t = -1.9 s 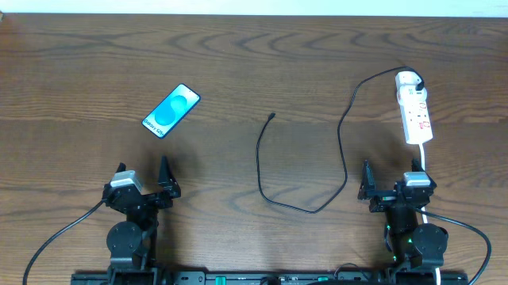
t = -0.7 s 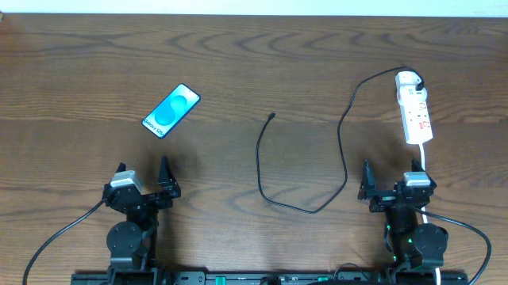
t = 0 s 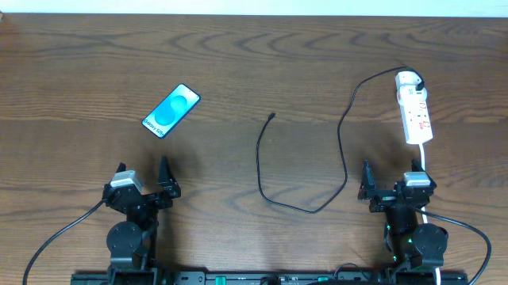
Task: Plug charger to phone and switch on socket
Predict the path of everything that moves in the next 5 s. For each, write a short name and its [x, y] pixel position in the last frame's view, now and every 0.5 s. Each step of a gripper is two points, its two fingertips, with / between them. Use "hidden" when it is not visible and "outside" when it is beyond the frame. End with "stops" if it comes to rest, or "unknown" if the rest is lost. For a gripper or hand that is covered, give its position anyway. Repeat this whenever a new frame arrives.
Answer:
robot's left gripper: [125, 165]/[165, 159] [124, 166]/[165, 159] [127, 165]/[167, 159] [125, 145]/[169, 142] [140, 90]/[184, 96] [159, 68]/[194, 82] [159, 74]/[190, 90] [150, 92]/[180, 106] [155, 103]/[183, 117] [156, 103]/[183, 117] [161, 113]/[187, 125]

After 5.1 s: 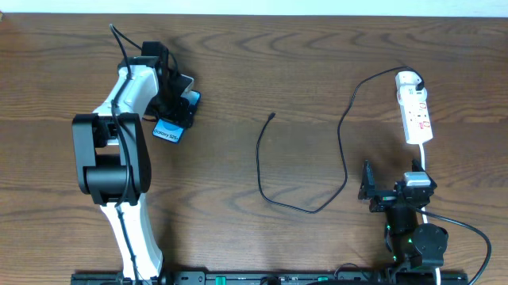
blue-screen smartphone: [177, 114] [179, 116] [179, 116] [180, 116] [180, 116] [180, 117] [181, 121] [189, 127] [198, 127] [206, 127] [208, 129]
robot's left gripper: [161, 114]/[189, 124] [163, 108]/[193, 109] [165, 106]/[195, 111] [167, 108]/[194, 113] [167, 110]/[194, 116] [168, 111]/[193, 116] [167, 116]/[193, 120] [176, 124]/[201, 123] [189, 126]/[213, 119] [198, 126]/[219, 117] [200, 131]/[220, 118]

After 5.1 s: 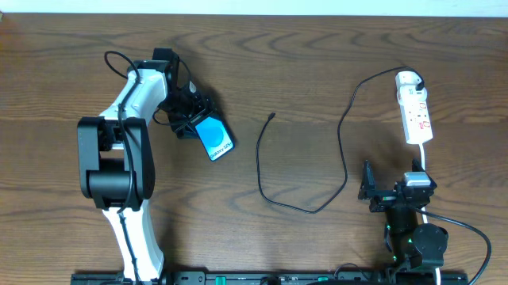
blue-screen smartphone: [209, 130] [209, 130] [197, 129] [195, 129] [195, 129] [192, 132] [187, 136] [187, 137] stops
robot's left gripper: [200, 132]/[220, 118] [196, 132]/[216, 117] [182, 130]/[205, 119] [182, 131]/[204, 120] [182, 131]/[205, 120] [180, 132]/[203, 123] [173, 136]/[197, 128] [172, 139]/[198, 131] [172, 143]/[201, 134] [174, 145]/[203, 135] [174, 146]/[203, 135]

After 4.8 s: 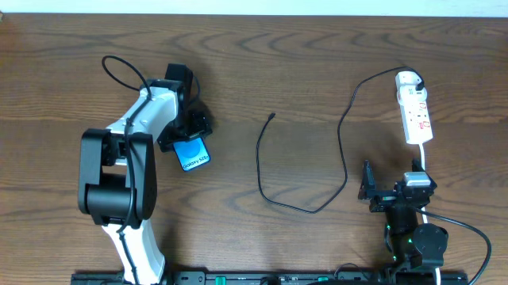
blue-screen smartphone: [187, 140] [187, 140] [187, 140] [187, 140] [188, 140] [192, 145] [198, 137] [208, 130] [219, 123] [229, 118] [236, 114]
robot's left gripper: [175, 146]/[203, 135] [175, 146]/[201, 135] [177, 145]/[199, 135] [176, 145]/[199, 136] [177, 145]/[200, 136] [181, 150]/[204, 140] [189, 140]/[211, 129] [210, 128]/[227, 110] [216, 130]/[229, 106] [230, 126]/[239, 100] [235, 124]/[242, 97]

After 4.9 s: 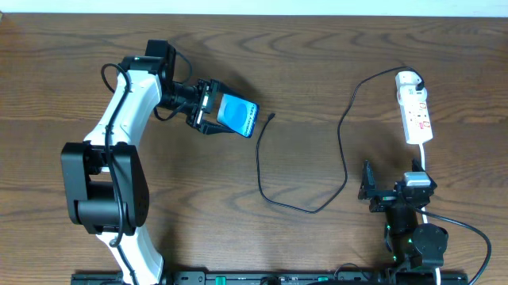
robot's right gripper: [373, 165]/[418, 162] [373, 165]/[418, 162] [373, 165]/[418, 162] [373, 165]/[418, 162] [373, 165]/[418, 162] [373, 164]/[417, 163] [380, 141]/[425, 141] [378, 122]/[423, 120] [372, 107]/[409, 105] [366, 90]/[393, 90] [358, 90]/[389, 93]

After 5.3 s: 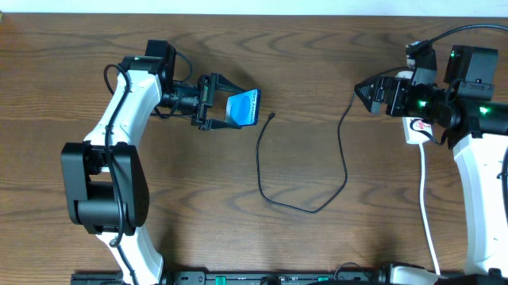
blue-screen smartphone: [243, 108] [243, 108] [238, 112] [234, 114] [228, 114] [227, 114] [232, 112] [235, 112] [234, 112] stops
robot's left gripper: [241, 121]/[245, 92] [241, 121]/[245, 92] [237, 124]/[241, 96] [231, 125]/[237, 97] [223, 127]/[230, 100] [221, 125]/[227, 98] [230, 121]/[238, 95] stops
robot's right gripper: [361, 86]/[394, 90] [352, 88]/[378, 96] [319, 83]/[342, 93] [300, 81]/[324, 89] [276, 79]/[299, 86] [262, 89]/[284, 97] [258, 91]/[279, 98] [254, 91]/[275, 98] [247, 95]/[268, 101] [236, 103]/[257, 108] [236, 102]/[257, 107]

